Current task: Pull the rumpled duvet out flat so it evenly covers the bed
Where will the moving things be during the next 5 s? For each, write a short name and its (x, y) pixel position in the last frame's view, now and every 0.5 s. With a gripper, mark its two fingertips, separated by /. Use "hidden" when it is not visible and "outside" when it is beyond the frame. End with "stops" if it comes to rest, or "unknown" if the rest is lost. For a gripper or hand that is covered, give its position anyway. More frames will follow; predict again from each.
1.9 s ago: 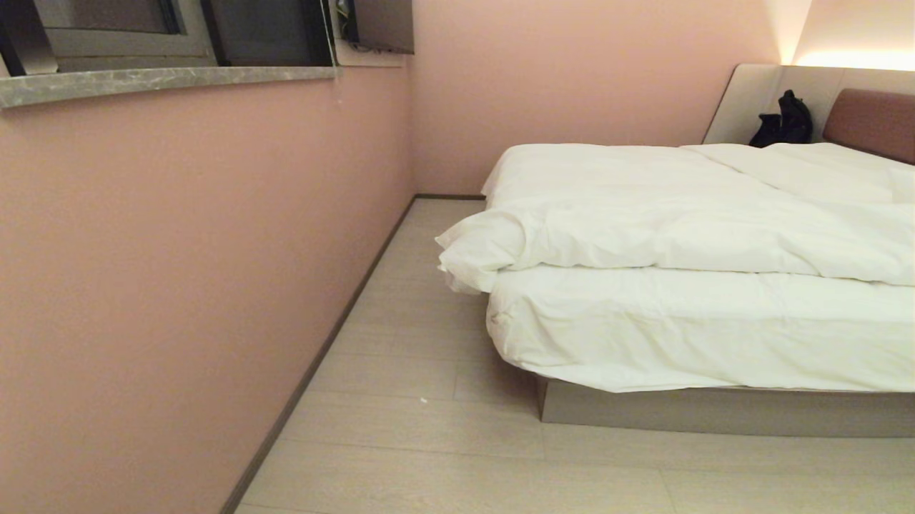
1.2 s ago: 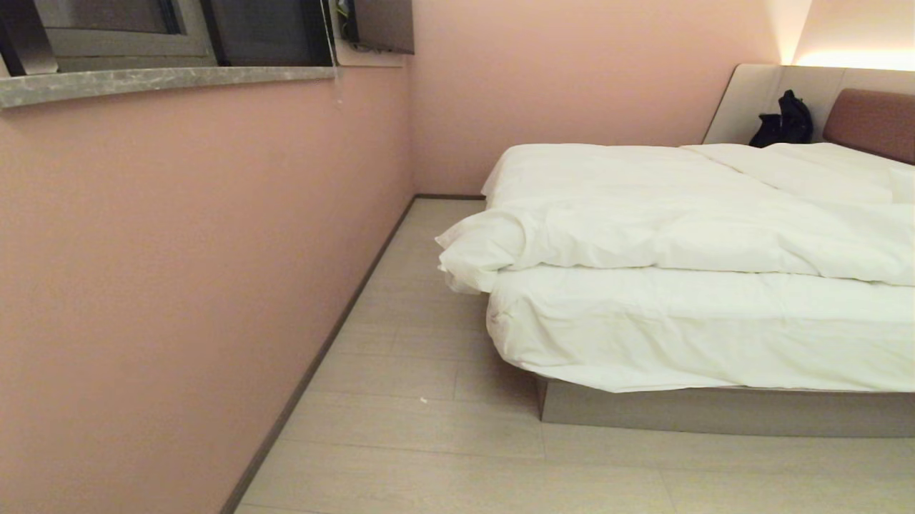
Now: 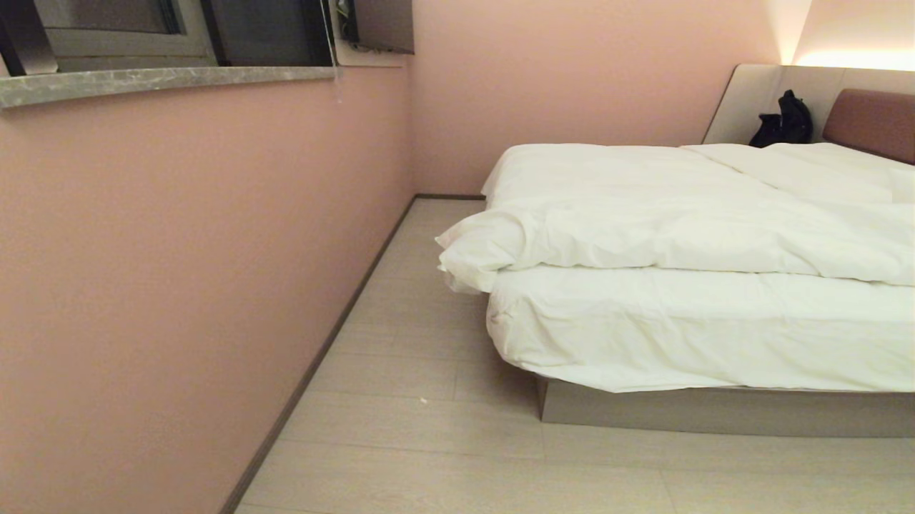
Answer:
white duvet: (686, 214) (689, 221) (691, 233) (691, 249) (691, 256) (692, 262) (681, 263) (670, 264) (657, 266) (650, 270) (646, 276)

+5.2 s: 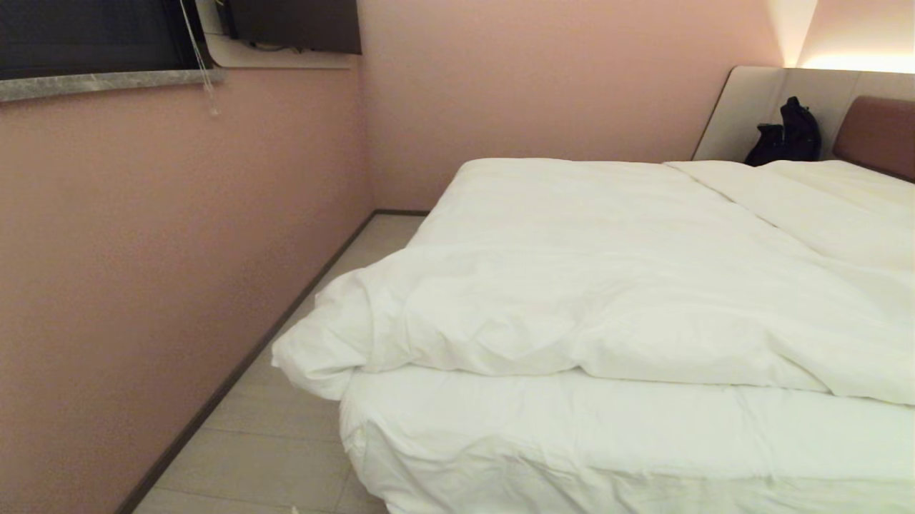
white duvet: (645, 278) (643, 287) (640, 287) (629, 288) stops
robot's left gripper: outside outside outside outside outside outside outside outside (21, 289)/(23, 288) (206, 189)/(208, 187) (277, 202)/(278, 201)

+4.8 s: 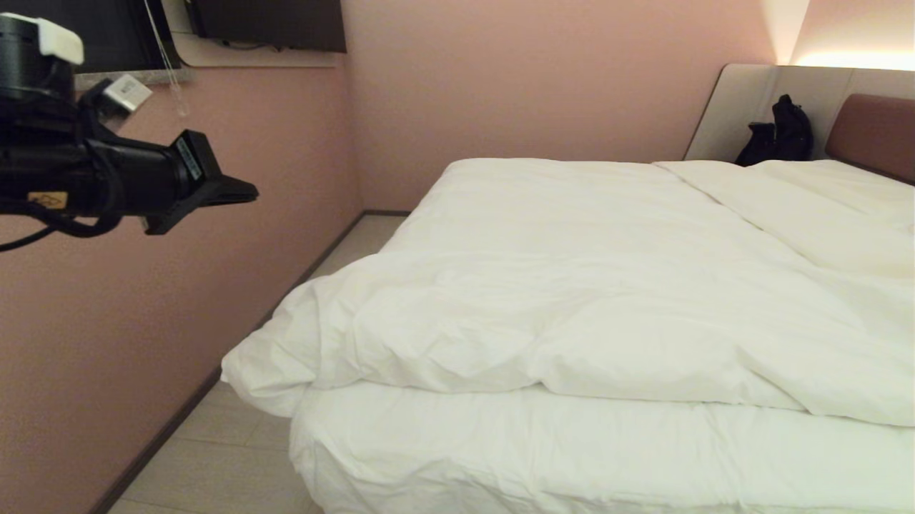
robot's left gripper: (256, 192)/(258, 191) (297, 211)/(298, 210) (316, 238)/(318, 237) (324, 257)/(325, 257) (327, 273)/(328, 272) (318, 275)/(338, 267) (311, 288)/(346, 275) (310, 304)/(351, 293) (311, 314)/(355, 303) (312, 319)/(356, 308) (312, 326)/(356, 315)

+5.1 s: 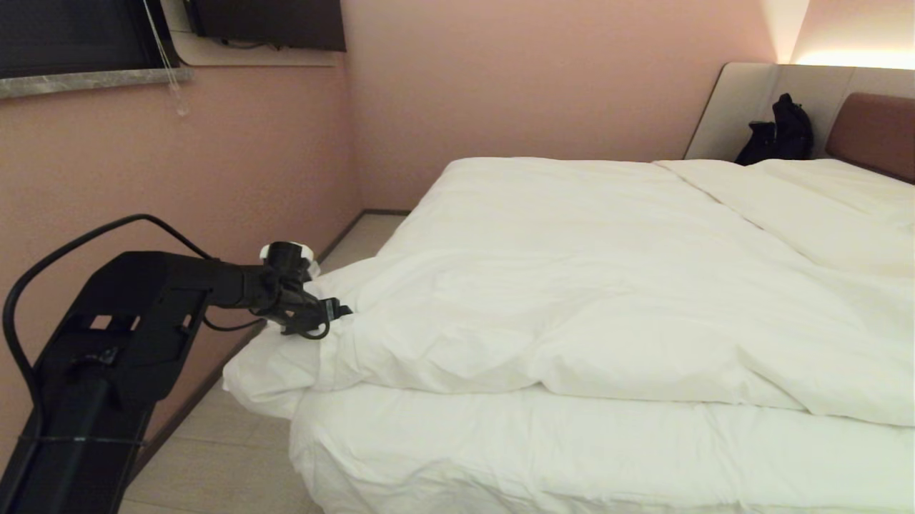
white duvet: (629, 288) (629, 288) (629, 288) (629, 288) (626, 290) (619, 296) (609, 305) (603, 310) stops
robot's left gripper: (311, 328)/(356, 318) (311, 332)/(356, 324) (322, 328)/(345, 323) (332, 323)/(334, 323) (327, 317)/(329, 316) (313, 333)/(316, 333) (284, 404)/(287, 403) (279, 437)/(282, 437) (269, 444)/(295, 443) (258, 355)/(307, 350) (256, 277)/(311, 267)

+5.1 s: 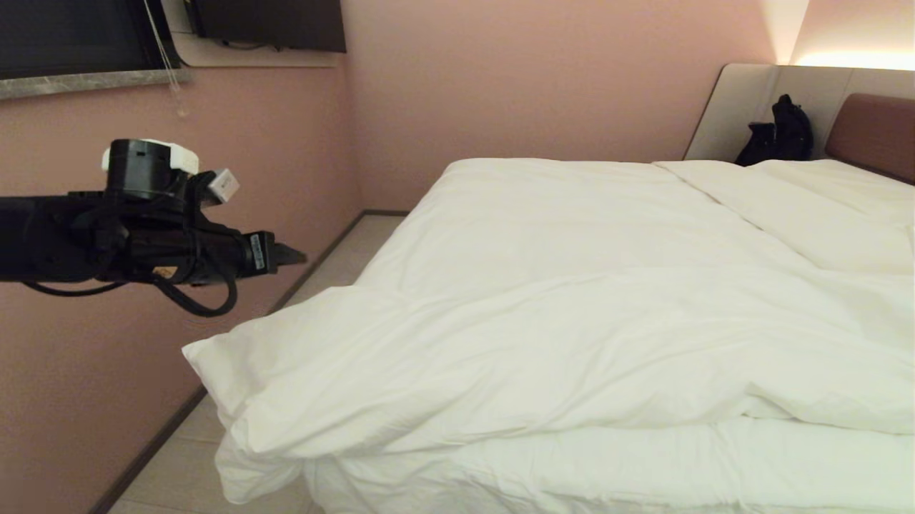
robot's left gripper: (260, 267)/(306, 257) (291, 240)/(293, 239) (296, 245)/(298, 244) (299, 264)/(301, 264) (304, 277)/(306, 276) (289, 293)/(316, 281) (273, 303)/(315, 280) (275, 318)/(322, 292) (279, 342)/(328, 316) (287, 355)/(337, 328) (288, 359)/(338, 332)

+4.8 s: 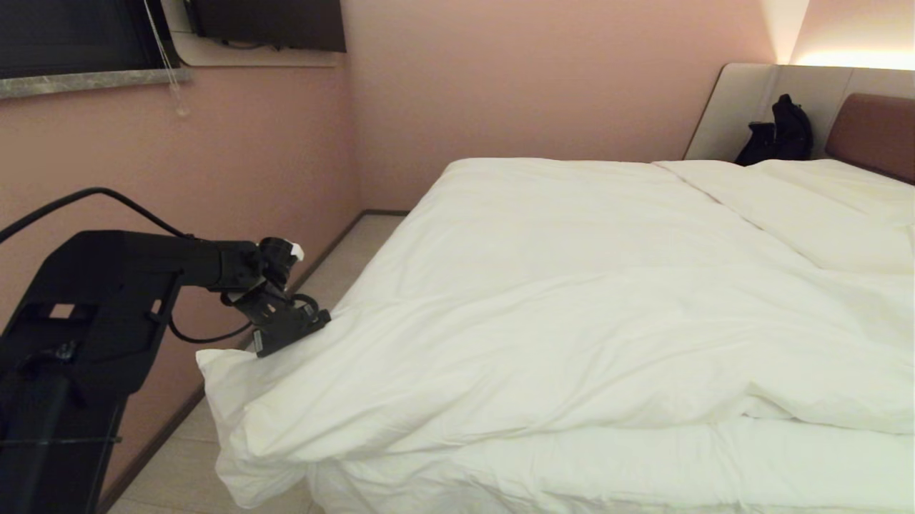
white duvet: (602, 316) (602, 316) (602, 316) (599, 319) (593, 326) (593, 330) stops
robot's left gripper: (288, 359)/(338, 332) (297, 356)/(331, 338) (312, 348)/(314, 347) (302, 346)/(305, 345) (280, 376)/(283, 374) (255, 430)/(258, 428) (244, 475)/(247, 474) (241, 497)/(244, 495) (220, 502)/(259, 490) (220, 404)/(279, 385) (237, 320)/(285, 303)

